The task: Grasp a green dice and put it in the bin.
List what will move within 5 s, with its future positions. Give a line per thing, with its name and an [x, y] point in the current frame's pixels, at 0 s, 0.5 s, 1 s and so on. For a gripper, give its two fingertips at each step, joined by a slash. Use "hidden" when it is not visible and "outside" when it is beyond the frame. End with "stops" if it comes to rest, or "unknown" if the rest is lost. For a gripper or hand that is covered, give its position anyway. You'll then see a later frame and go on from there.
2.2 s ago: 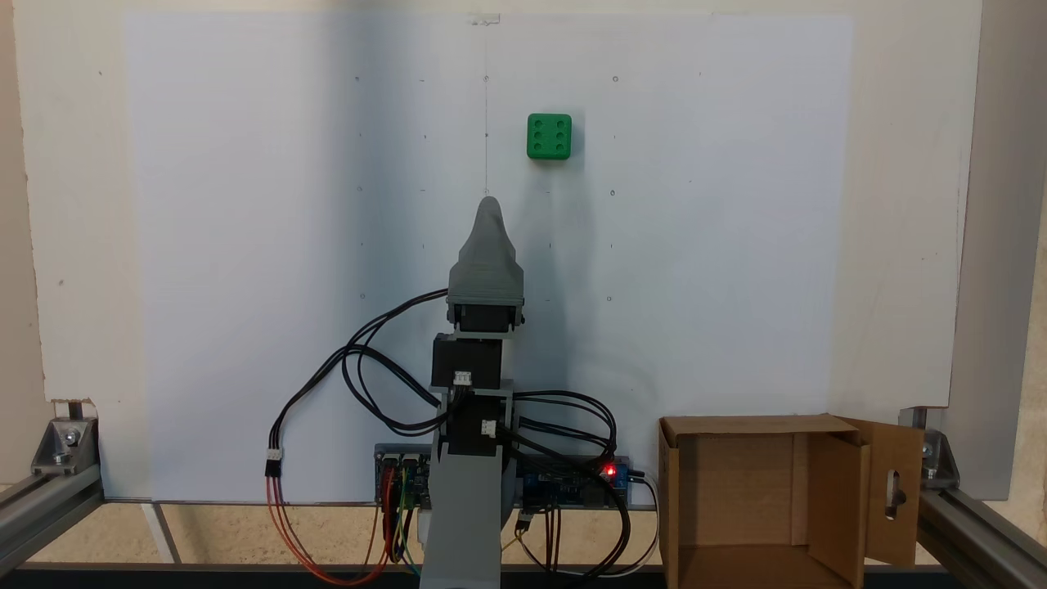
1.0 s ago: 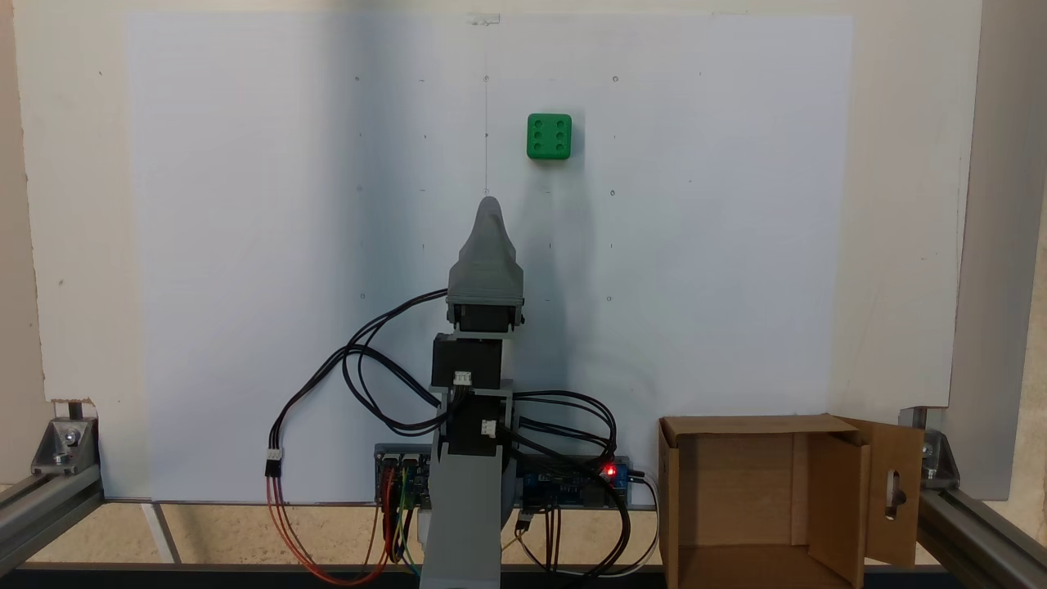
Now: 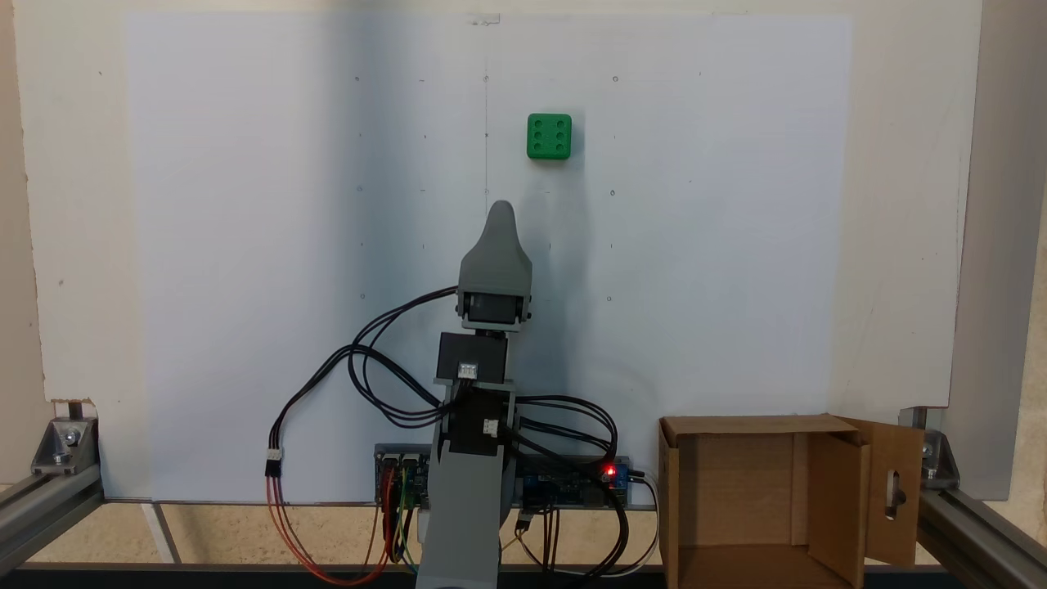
gripper: [488, 224]/[490, 215] [496, 150]/[495, 182] [526, 130]/[515, 191] [527, 73]/[520, 150] [529, 45]/[530, 122] [534, 31]/[535, 106] [542, 32]/[542, 106] [553, 40]/[551, 112] [551, 46]/[548, 116] stops

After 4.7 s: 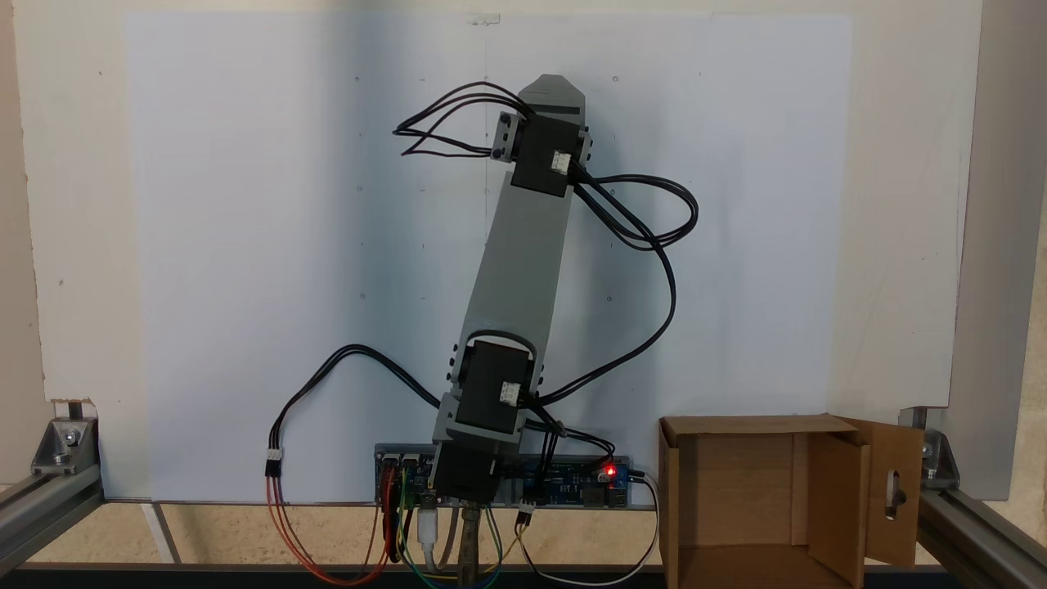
gripper: [550, 48]/[548, 116] [550, 47]/[549, 111] [548, 83]/[548, 115] [546, 80]/[546, 114] [574, 133]/[571, 167] [812, 377]/[781, 393] [853, 470]/[821, 478] [836, 497]/[798, 505] [891, 516]/[828, 525] [862, 212]/[802, 249] [427, 81]/[454, 130]

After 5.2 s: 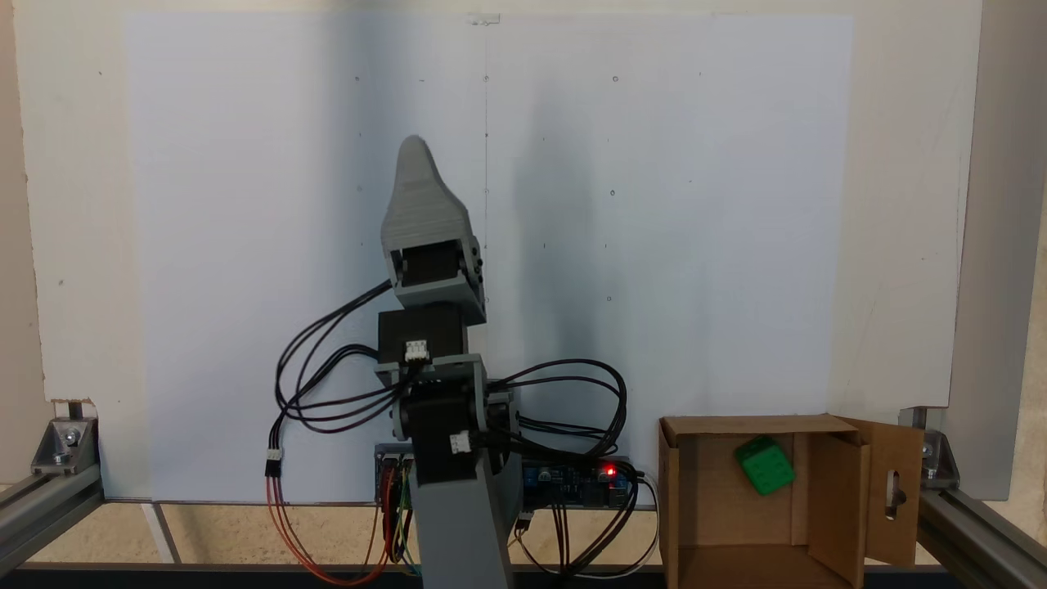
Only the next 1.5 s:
gripper: [389, 119]/[419, 156] [418, 160]/[441, 180] [438, 211]/[457, 200] [441, 279]/[459, 237]

